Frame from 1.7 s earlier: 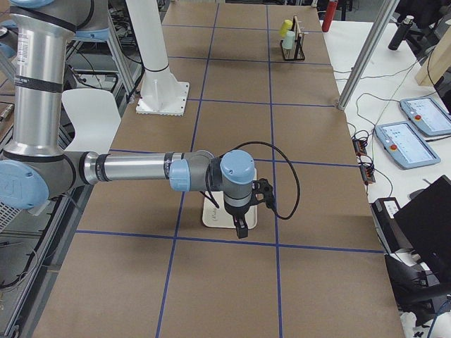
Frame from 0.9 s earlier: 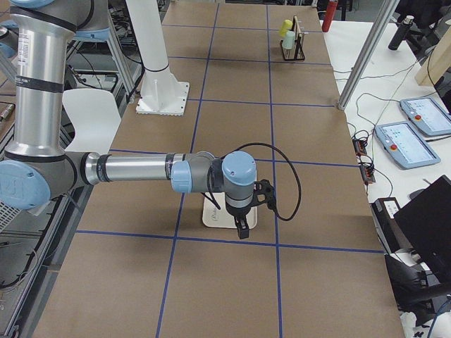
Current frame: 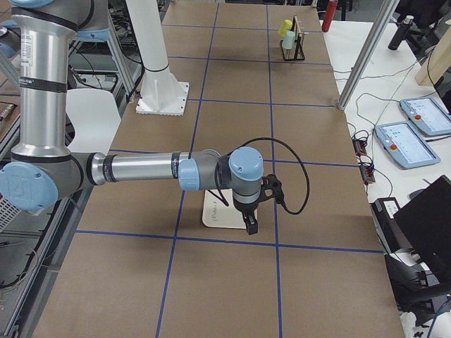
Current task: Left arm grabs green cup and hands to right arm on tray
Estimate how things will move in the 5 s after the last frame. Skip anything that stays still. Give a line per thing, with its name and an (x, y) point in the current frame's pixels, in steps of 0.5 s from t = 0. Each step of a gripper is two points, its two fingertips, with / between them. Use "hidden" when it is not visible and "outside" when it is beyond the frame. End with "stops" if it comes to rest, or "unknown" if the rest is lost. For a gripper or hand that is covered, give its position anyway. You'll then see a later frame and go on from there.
robot's left gripper: outside outside (294, 6)/(289, 12) (298, 16)/(295, 23) (297, 24)/(293, 32) (294, 30)/(290, 38) (292, 33)/(288, 41) (293, 33)/(289, 41) (293, 33)/(289, 41) (293, 33)/(289, 42) (291, 36)/(288, 43)
robot's right gripper: (242, 206)/(250, 229) (250, 200)/(258, 223) stops

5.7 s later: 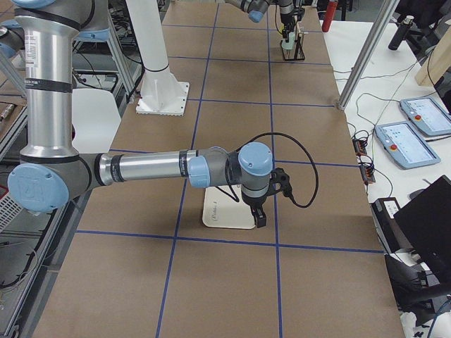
pale green cup: (288, 40) (292, 32) (289, 28) (285, 24) (277, 28) (267, 36) (258, 43) (255, 40) (250, 40) (245, 42) (240, 44)
robot's left gripper: (292, 36)/(288, 42) (295, 29)/(291, 35) (292, 17)/(289, 21) (288, 16)/(286, 19) (279, 29)/(278, 30) (267, 43)/(266, 40) (258, 45)/(258, 38) (255, 41)/(255, 33) (248, 45)/(248, 36) (244, 46)/(244, 36) (241, 47)/(242, 37)
robot's right gripper: (249, 199)/(258, 222) (249, 199)/(258, 222) (251, 196)/(259, 219) (263, 178)/(268, 201) (269, 149)/(270, 172) (264, 128)/(265, 151) (263, 109)/(264, 132) (259, 94)/(260, 118) (251, 73)/(253, 95) (238, 54)/(241, 74) (231, 45)/(234, 64)

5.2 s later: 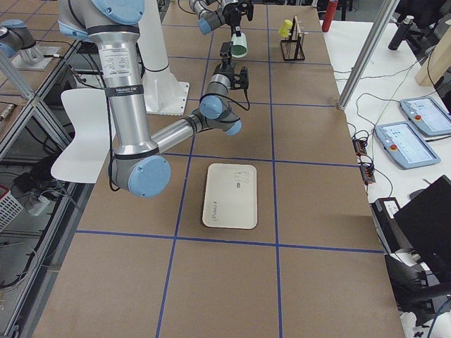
pale green cup: (239, 45) (233, 45) stops
robot's left gripper: (240, 48)/(240, 38) (233, 50)/(233, 40) (230, 49)/(231, 39) stops
robot's right gripper: (232, 42)/(234, 61) (236, 32)/(239, 51) (237, 31)/(240, 50) (235, 31)/(238, 51) (231, 35)/(234, 54) (226, 43)/(228, 62) (224, 38)/(225, 57) (226, 32)/(225, 51) (226, 32)/(226, 50) (229, 29)/(228, 46) (231, 31)/(230, 45)

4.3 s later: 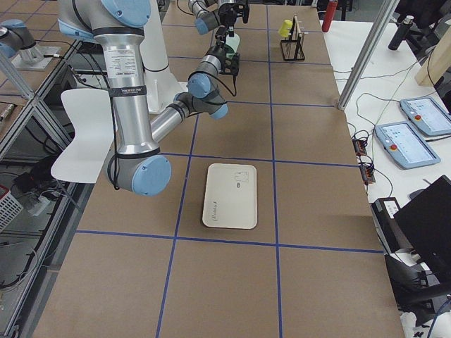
pale green cup: (230, 45) (230, 45) (230, 45) (230, 44) hidden hidden hidden (266, 117) (259, 140) (250, 168) (243, 172)
robot's left gripper: (232, 49)/(233, 38) (231, 48)/(232, 37) (230, 47)/(231, 37) (230, 48)/(231, 37) (236, 45)/(237, 31) (243, 42)/(243, 29) (251, 50)/(251, 43) (261, 50)/(260, 53) (267, 39)/(264, 46) (270, 17)/(266, 25) outside/(264, 6)
robot's right gripper: (228, 30)/(227, 48) (230, 30)/(229, 46) (231, 33)/(231, 43) (231, 38)/(231, 39) (231, 39)/(231, 40) (243, 52)/(243, 53) (264, 76)/(264, 76) (271, 105)/(271, 105) (262, 137)/(262, 138) (251, 161)/(251, 162) (244, 169)/(244, 169)

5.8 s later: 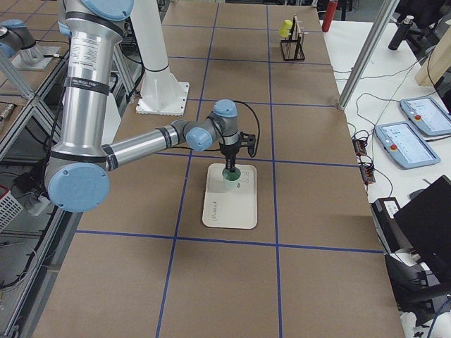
robot's right gripper: (233, 172)/(233, 172) (234, 171)/(234, 178) (243, 164)/(243, 180) (249, 174)/(252, 193) (243, 207)/(248, 230) (229, 224)/(232, 249) stops

